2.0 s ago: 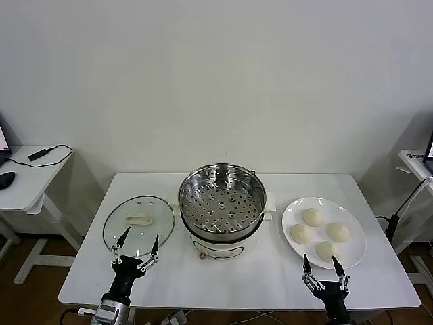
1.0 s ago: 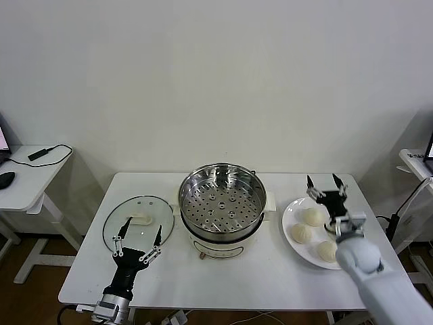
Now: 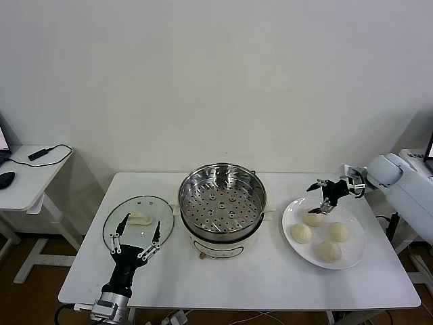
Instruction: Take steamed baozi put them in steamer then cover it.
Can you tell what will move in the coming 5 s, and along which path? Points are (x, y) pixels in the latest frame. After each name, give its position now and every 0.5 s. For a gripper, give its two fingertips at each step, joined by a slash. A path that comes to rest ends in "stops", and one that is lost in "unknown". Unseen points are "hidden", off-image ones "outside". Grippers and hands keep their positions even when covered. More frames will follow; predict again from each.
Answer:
white baozi: (313, 217) (313, 217) (313, 217) (313, 217) (313, 213) (282, 184) (257, 169) (239, 179) (221, 188) stops
robot's left gripper: (127, 214)/(159, 222) (126, 214)/(157, 222) (125, 215)/(157, 222) (124, 215)/(156, 222) (124, 213)/(156, 221) (124, 212)/(157, 219) (123, 210)/(156, 217) stops
robot's right gripper: (313, 196)/(316, 217) (317, 202)/(324, 223) (314, 204)/(322, 225) (313, 207)/(320, 225) (313, 200)/(320, 217) (281, 164)/(294, 178) (236, 165)/(254, 172) (218, 180)/(236, 182) (215, 184)/(234, 187) (223, 173)/(246, 181) (275, 164)/(291, 184)

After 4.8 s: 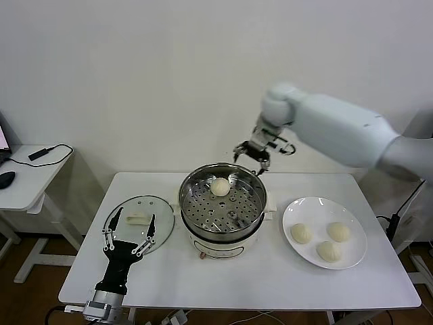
white baozi: (300, 233) (300, 233) (300, 233) (300, 233) (300, 233) (297, 220) (282, 192) (240, 184) (210, 197) (202, 206) (200, 208)
robot's right gripper: (251, 160)/(271, 176) (297, 186)/(310, 207) (305, 213)/(314, 234) (302, 220)/(310, 242) (300, 223)/(306, 242) (302, 214)/(309, 231) (276, 176)/(285, 192) (233, 177)/(241, 192) (210, 190)/(217, 204) (201, 197)/(209, 212) (200, 193)/(211, 214)

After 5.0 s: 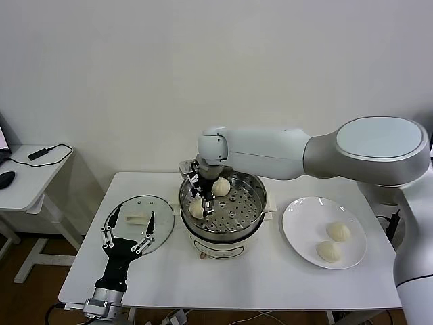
white baozi: (329, 251) (329, 251) (329, 251) (329, 251) (329, 251) (329, 251) (328, 247) (308, 219) (260, 188) (237, 205) (233, 218)
robot's right gripper: (200, 193)/(211, 214) (238, 173)/(251, 194) (305, 180)/(317, 203) (324, 216)/(336, 239) (326, 233)/(337, 257) (327, 240)/(337, 262) (329, 241)/(338, 259) (308, 201)/(319, 217) (251, 182)/(269, 194) (229, 204)/(249, 208) (227, 219)/(247, 218)

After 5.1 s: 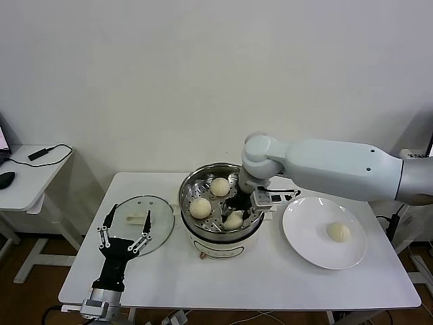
white baozi: (338, 232) (338, 232) (338, 232) (338, 232) (338, 232) (338, 232) (338, 232) (339, 228) (327, 206) (285, 180) (256, 186)
robot's right gripper: (227, 220)/(247, 219) (223, 223)/(249, 220) (229, 195)/(256, 197) (298, 165)/(317, 186) (344, 197)/(354, 220) (344, 214)/(352, 237) (342, 220)/(348, 242) (343, 222)/(348, 240) (335, 200)/(341, 217) (286, 168)/(294, 186) (253, 177)/(262, 193)

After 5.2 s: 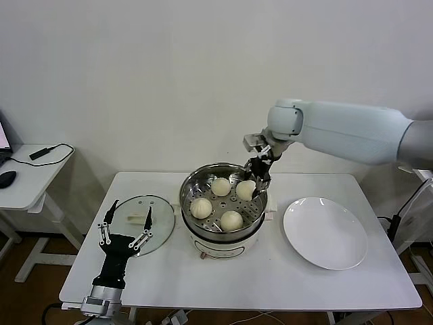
white baozi: (246, 190) (246, 194) (246, 197) stops
robot's left gripper: (115, 201)/(150, 208) (114, 201)/(149, 208) (113, 202)/(148, 208) (113, 202)/(148, 208) (112, 200)/(147, 207) (117, 195)/(151, 205) (119, 194)/(150, 205) (125, 206)/(144, 220) (131, 212)/(139, 227) (135, 212)/(139, 226) (138, 206)/(141, 220)
robot's right gripper: (250, 181)/(258, 197) (247, 187)/(255, 203) (249, 188)/(257, 205) (247, 183)/(256, 204) (229, 161)/(233, 186) (254, 107)/(236, 129) (321, 125)/(292, 131) (351, 182)/(321, 180) (348, 212)/(320, 208) (349, 220)/(320, 217) (349, 223)/(321, 221)

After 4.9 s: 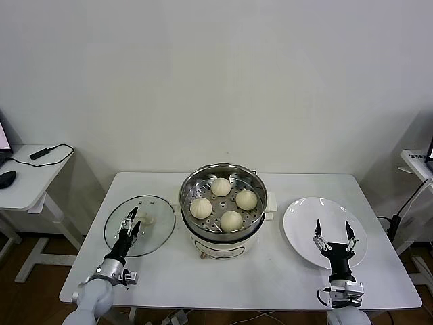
glass lid with white handle: (139, 225) (139, 225) (139, 225) (138, 224) (133, 214) (128, 204) (133, 192) (190, 190) (217, 190) (224, 191) (225, 194)
robot's left gripper: (137, 207)/(140, 222) (139, 201)/(142, 215) (141, 197)/(143, 212) (140, 200)/(141, 209) (140, 205)/(141, 207) (125, 195)/(126, 198) (125, 167)/(127, 170) (182, 159)/(183, 162) (216, 160)/(216, 163) (226, 162)/(226, 165) (227, 167)/(227, 170)
robot's right gripper: (349, 222)/(321, 220) (348, 223)/(319, 221) (346, 224)/(318, 222) (346, 222)/(317, 221) (344, 222)/(316, 220) (341, 221)/(313, 220) (338, 219)/(310, 217) stops

